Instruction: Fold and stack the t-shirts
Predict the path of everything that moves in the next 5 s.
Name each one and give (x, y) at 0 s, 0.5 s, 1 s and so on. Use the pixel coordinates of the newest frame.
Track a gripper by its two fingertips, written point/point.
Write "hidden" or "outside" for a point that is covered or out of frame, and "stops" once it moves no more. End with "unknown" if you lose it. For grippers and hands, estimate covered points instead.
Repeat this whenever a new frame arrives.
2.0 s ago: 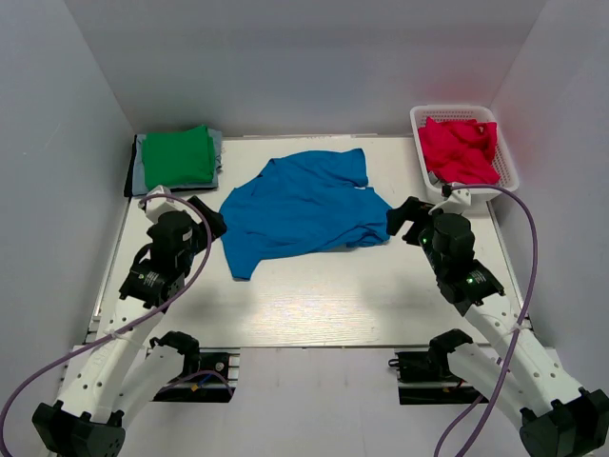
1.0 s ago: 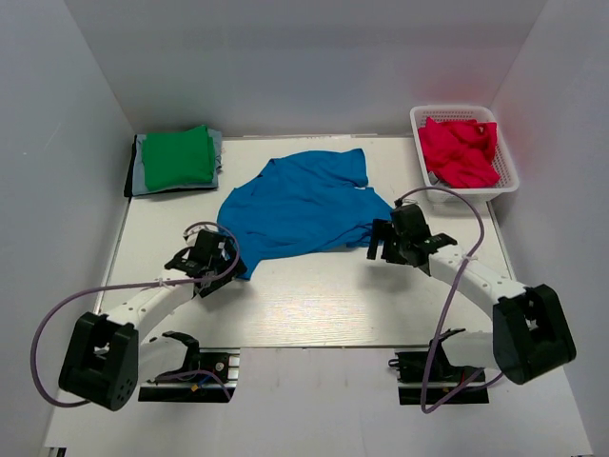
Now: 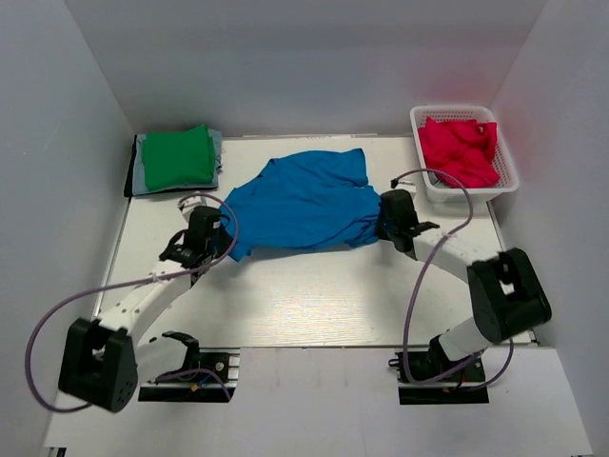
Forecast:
blue t-shirt: (302, 206) (300, 193) (300, 187) (312, 231) (303, 256) (292, 271) (288, 276) (290, 272) (300, 243) (306, 219) (306, 218)
robot's left gripper: (230, 238)/(230, 238) (200, 178)/(200, 178) (155, 120)/(155, 120) (92, 139)/(92, 139) (199, 124)/(200, 124) (214, 195)/(241, 186) (199, 249)/(225, 234) (215, 246)/(240, 232) (240, 198)/(264, 187) (240, 191)/(266, 182) (219, 278)/(244, 260)
robot's right gripper: (381, 227)/(381, 227) (414, 179)/(414, 179) (490, 120)/(490, 120) (555, 138)/(555, 138) (427, 146)/(427, 146) (380, 195)/(409, 201) (357, 216)/(384, 218) (350, 225)/(375, 231) (374, 198)/(397, 209) (375, 182)/(400, 188) (391, 202)/(417, 213)

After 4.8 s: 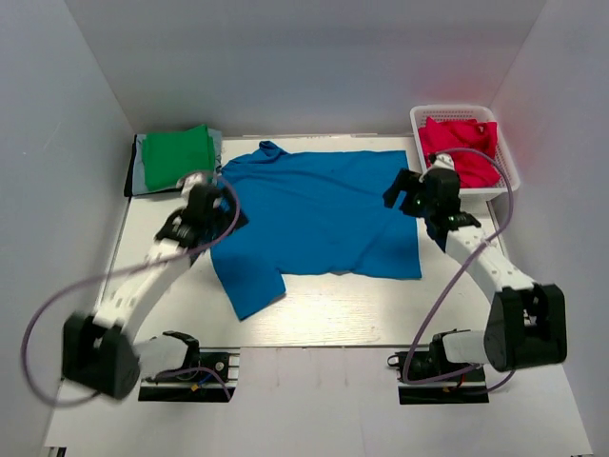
blue t-shirt: (306, 218) (306, 218) (306, 218) (306, 219) (305, 220) (307, 226) (313, 228) (318, 219) (314, 211) (310, 205) (310, 204)
robot's left gripper: (217, 233)/(244, 218) (223, 314)/(247, 296) (239, 308)/(246, 302) (240, 309)/(240, 309) (238, 310)/(238, 310) (239, 314)/(239, 314) (255, 308)/(255, 308) (264, 241)/(264, 241) (251, 206)/(251, 206) (234, 197)/(234, 197) (227, 192)/(239, 183)
robot's right gripper: (385, 194)/(411, 202) (396, 202)/(421, 215) (404, 212)/(430, 227) (405, 243)/(430, 260) (407, 271)/(426, 284) (419, 279)/(419, 279) (419, 282)/(419, 282) (410, 243)/(410, 243) (410, 207)/(410, 207) (414, 202)/(414, 202) (411, 193)/(417, 196)

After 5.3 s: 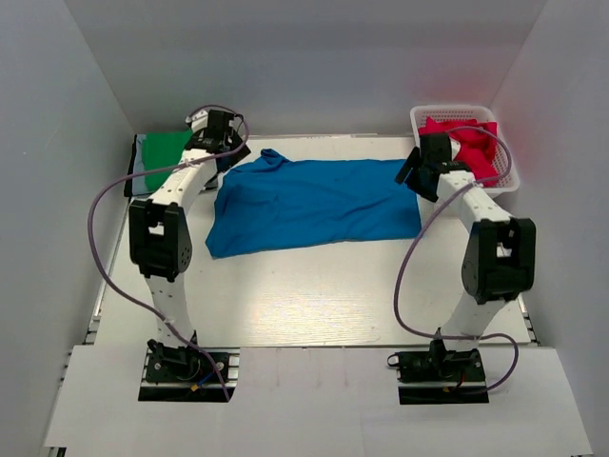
blue t-shirt: (310, 203) (310, 203) (307, 221) (301, 255) (301, 255) (301, 255) (299, 253) (298, 249) stops
robot's left gripper: (217, 173)/(241, 156) (226, 232)/(250, 216) (220, 248)/(243, 230) (204, 292)/(226, 268) (230, 227)/(257, 214) (241, 206)/(264, 205) (236, 199)/(252, 199) (265, 179)/(265, 179) (256, 170)/(280, 180) (251, 200)/(276, 207) (247, 199)/(261, 203)
robot's right gripper: (401, 182)/(422, 195) (379, 205)/(403, 217) (386, 225)/(409, 240) (396, 255)/(421, 270) (391, 225)/(417, 238) (386, 223)/(411, 235) stops

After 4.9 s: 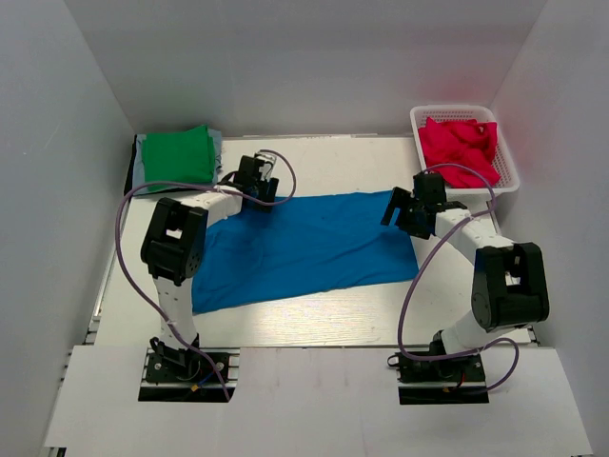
blue t-shirt: (298, 246) (298, 246) (298, 246) (298, 246) (298, 246) (298, 246) (301, 250) (305, 255) (307, 260) (302, 262) (302, 262)
robot's left gripper: (247, 199)/(267, 205) (250, 191)/(250, 191) (245, 179)/(245, 179) (245, 177)/(245, 177) (247, 174)/(247, 174) (238, 192)/(238, 192) (237, 225)/(237, 225) (231, 254)/(231, 254) (229, 267)/(229, 267) (214, 283)/(235, 268) (229, 245)/(252, 231)
robot's right gripper: (383, 222)/(408, 232) (382, 223)/(408, 232) (382, 194)/(407, 204) (382, 188)/(405, 196) (391, 188)/(396, 190) (398, 195)/(398, 195) (400, 195)/(400, 195) (400, 196)/(400, 196) (404, 204)/(404, 204) (407, 208)/(433, 221) (355, 214)/(381, 215)

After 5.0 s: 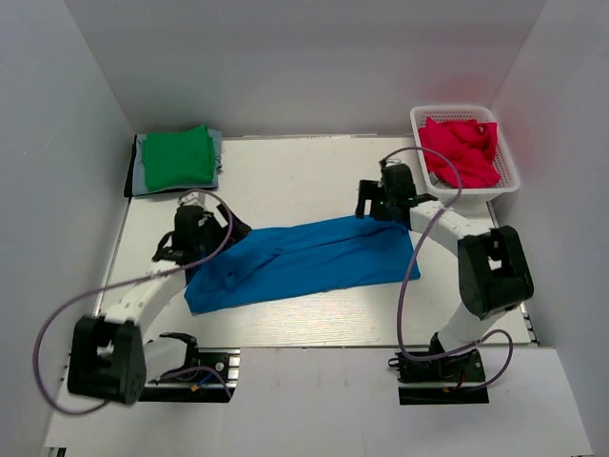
blue t-shirt: (302, 262) (301, 262) (296, 264) (296, 264) (296, 264) (296, 264) (296, 264) (296, 259) (300, 247) (318, 227) (319, 225)
robot's left gripper: (227, 242)/(250, 228) (221, 261)/(245, 246) (212, 263)/(237, 248) (232, 251)/(258, 243) (250, 258)/(275, 253) (260, 289)/(283, 285) (234, 263)/(261, 248) (224, 267)/(247, 249) (230, 234)/(253, 218) (313, 156)/(330, 148) (319, 153)/(335, 146)
robot's right gripper: (357, 212)/(384, 214) (375, 227)/(403, 231) (412, 224)/(439, 233) (367, 218)/(393, 224) (358, 238)/(383, 245) (360, 239)/(385, 246) (363, 227)/(388, 232) (355, 221)/(381, 224) (362, 229)/(388, 236) (326, 304)/(349, 296) (326, 314)/(346, 300)

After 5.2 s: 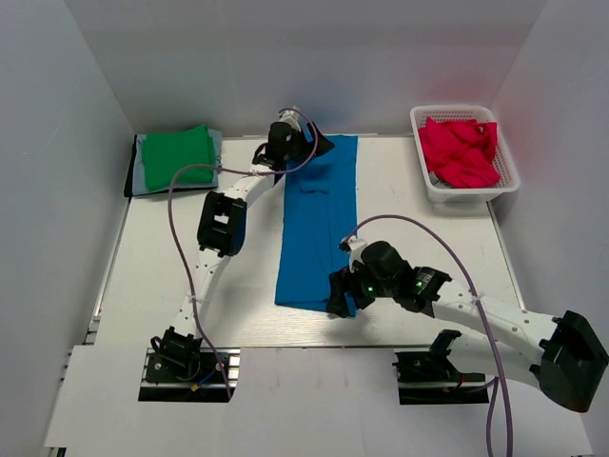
blue t-shirt: (319, 225) (318, 224) (318, 224) (318, 224) (319, 224) (317, 227) (316, 215) (316, 203) (315, 198) stops
robot's left gripper: (314, 150)/(333, 145) (280, 103)/(307, 103) (255, 250)/(279, 243) (260, 299)/(284, 293) (274, 298)/(288, 296) (282, 302)/(282, 302) (285, 281)/(285, 281) (290, 219)/(290, 219) (286, 199)/(286, 199) (279, 193)/(300, 190) (259, 173)/(287, 168)
robot's right gripper: (325, 308)/(346, 294) (312, 310)/(332, 297) (330, 292)/(356, 282) (342, 313)/(369, 311) (337, 309)/(354, 309) (345, 314)/(345, 314) (342, 287)/(342, 287) (344, 235)/(344, 235) (344, 212)/(344, 212) (344, 203)/(346, 203) (338, 192)/(361, 196)

